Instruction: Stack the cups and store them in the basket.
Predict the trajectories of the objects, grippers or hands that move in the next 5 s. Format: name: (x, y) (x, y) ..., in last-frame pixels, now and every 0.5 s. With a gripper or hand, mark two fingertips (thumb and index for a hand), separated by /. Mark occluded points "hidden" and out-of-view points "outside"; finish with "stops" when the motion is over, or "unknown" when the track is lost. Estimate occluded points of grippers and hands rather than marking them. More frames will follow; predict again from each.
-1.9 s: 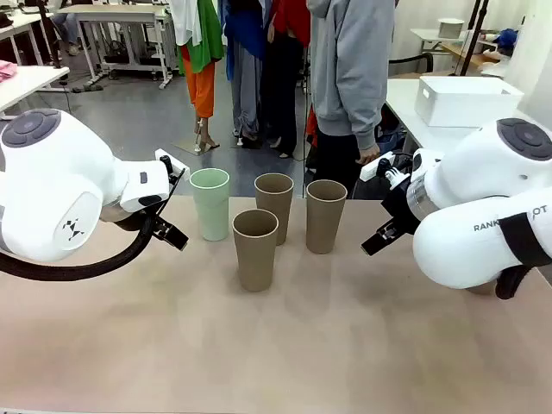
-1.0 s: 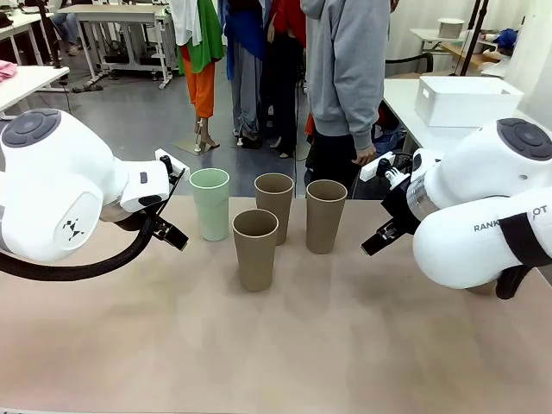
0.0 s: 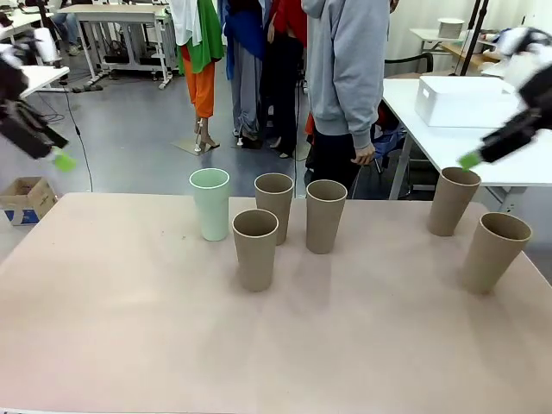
hand on the left: (373, 158)/(367, 164) (373, 158)/(367, 164) (372, 158)/(365, 164) (370, 158)/(363, 164) (368, 155)/(362, 160) (346, 154)/(340, 159) (300, 164)/(294, 170) (255, 184)/(248, 192) (212, 189)/(205, 196) (200, 190)/(193, 197) (200, 190)/(193, 198)
hand on the right: outside outside outside outside outside outside outside (340, 163)/(342, 168) (319, 176)/(322, 182) (314, 180)/(318, 186) (313, 183)/(317, 189)
robot's left gripper: (71, 168)/(65, 145) (3, 183)/(21, 154) (1, 191)/(22, 159) stops
robot's right gripper: (484, 147)/(461, 165) outside outside stops

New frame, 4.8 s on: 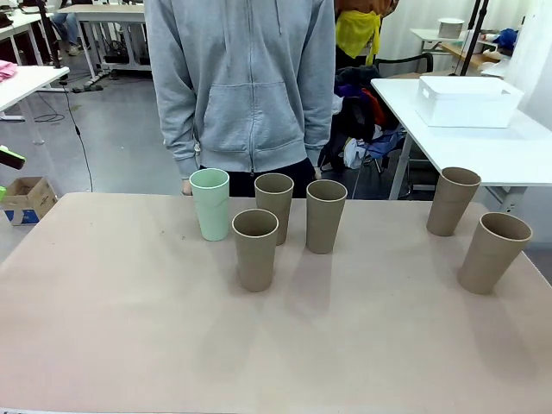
hand on the left: (198, 190)/(191, 198) (203, 190)/(197, 198) (209, 190)/(203, 198) stops
hand on the right: (314, 180)/(317, 186) (313, 187)/(317, 193) (314, 191)/(318, 197) stops
robot's left gripper: (0, 194)/(21, 162) (0, 194)/(21, 162) (0, 194)/(21, 162) outside/(21, 162) outside/(21, 162) (37, 170)/(56, 144) (81, 171)/(103, 149) (110, 190)/(134, 166) (105, 190)/(129, 166) (131, 192)/(146, 166) (153, 203)/(165, 176)
robot's right gripper: outside outside outside outside outside outside (549, 149)/outside (549, 182)/outside (546, 182)/outside outside (522, 231)/(542, 257)

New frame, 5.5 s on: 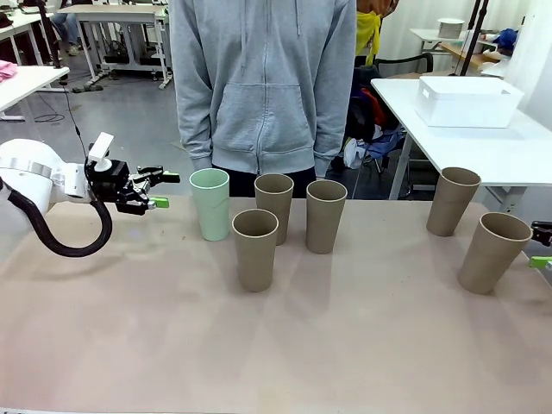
light green cup: (210, 204) (210, 204) (210, 204) (210, 204) (210, 204) (210, 204) (210, 204) (213, 203) (215, 202) (212, 203) (196, 205)
brown cup: (492, 253) (492, 253) (492, 253) (492, 253) (492, 253) (492, 253) (492, 253) (492, 253) (490, 254) (490, 254) (484, 241)
robot's left gripper: (169, 205)/(180, 179) (174, 204)/(182, 179) (183, 207)/(188, 183) (186, 207)/(191, 185) (195, 212)/(200, 190) (204, 218)/(210, 196) (213, 218)/(219, 196) (219, 221)/(226, 198) (225, 217)/(231, 197) (220, 215)/(226, 196) (213, 209)/(219, 189)
robot's right gripper: (513, 236)/(532, 261) (513, 238)/(531, 263) (504, 245)/(521, 270) (501, 245)/(517, 270) (496, 247)/(513, 271) (487, 247)/(503, 271) (476, 245)/(493, 269) (472, 245)/(488, 269) (467, 246)/(483, 268) (469, 246)/(484, 268) (471, 233)/(484, 255)

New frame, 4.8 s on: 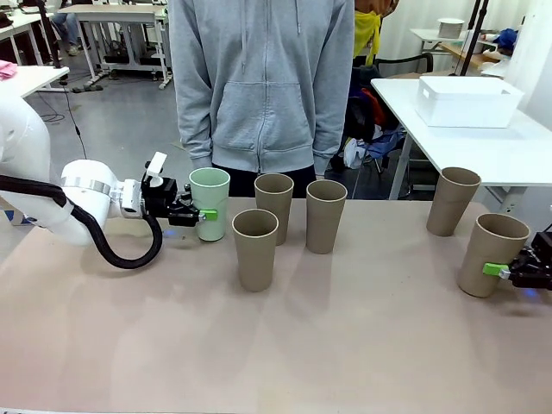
light green cup: (210, 204) (176, 207) (142, 210) (121, 199) (108, 198) (102, 202) (85, 196) stops
brown cup: (490, 254) (475, 220) (461, 186) (451, 200) (447, 212) (454, 215) (465, 209) stops
hand on the left: (212, 192)/(206, 198) (212, 193)/(206, 197) (212, 194)/(205, 197) (213, 194)/(206, 197) (213, 194)/(206, 197) (214, 194)/(207, 197) (214, 194)/(207, 197) (214, 194)/(207, 197) (214, 194)/(207, 197) (215, 194)/(208, 196) (233, 185)/(222, 191)
robot's left gripper: (218, 216)/(225, 197) (191, 199)/(199, 177) (154, 228)/(168, 200) (118, 212)/(134, 180) (122, 217)/(139, 185) (115, 235)/(135, 201) (99, 220)/(116, 183) stops
robot's right gripper: (469, 246)/(484, 267) (467, 208)/(475, 229) (441, 179)/(441, 199) (422, 198)/(429, 219) (419, 207)/(431, 231) (428, 206)/(444, 231) (435, 201)/(451, 226) stops

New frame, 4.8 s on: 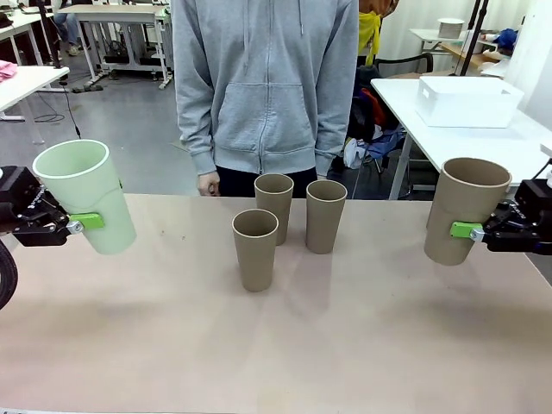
brown cup: (255, 248) (255, 248) (255, 242) (130, 70) (61, 77) (66, 147) (70, 161) stops
brown cup: (325, 216) (325, 216) (338, 192) (457, 70) (487, 110) (480, 168) (478, 179) stops
brown cup: (273, 208) (273, 208) (273, 208) (273, 208) (273, 208) (273, 208) (273, 208) (273, 208) (175, 88) (61, 31) (39, 66)
brown cup: hidden hidden hidden hidden hidden hidden hidden hidden hidden (525, 39) (513, 85)
hand on the left: (217, 194)/(210, 196) (257, 171)/(240, 184) (270, 197)/(260, 217) outside (84, 43)/(17, 7) (99, 120)/(9, 114) (219, 76)/(179, 47) (298, 194)/(285, 208) outside (72, 22)/(17, 0) (71, 33)/(7, 0)
hand on the right: (316, 190)/(320, 196) (321, 178)/(334, 183) (331, 156)/(342, 175) (431, 32)/(476, 35) (451, 81)/(525, 65) (443, 145)/(519, 140) (434, 80)/(516, 66) (420, 176)/(457, 179) outside (500, 17)/(549, 0) (482, 53)/(546, 29)

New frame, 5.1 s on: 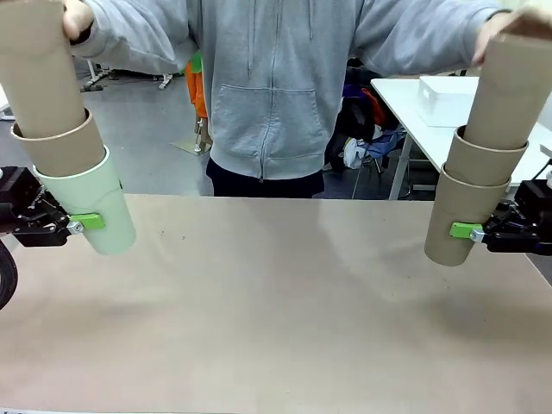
brown cup: (41, 73) (53, 129) stops
brown cup: (509, 95) (491, 148) stops
hand on the left: (71, 36)/(4, 0) (101, 103)/(0, 88) (174, 155)/(130, 149) (215, 189)/(206, 190) (206, 195)/(198, 197) (198, 194)/(190, 197) (199, 194)/(190, 197) (208, 194)/(201, 196) outside outside outside
hand on the right: (477, 62)/(545, 36) (448, 103)/(547, 129) (375, 161)/(416, 173) (325, 196)/(332, 198) (315, 194)/(322, 196) (315, 191)/(320, 191) (311, 191)/(317, 192) (310, 195)/(317, 196) (309, 190)/(316, 193) (309, 183)/(316, 187) (308, 176)/(316, 181)

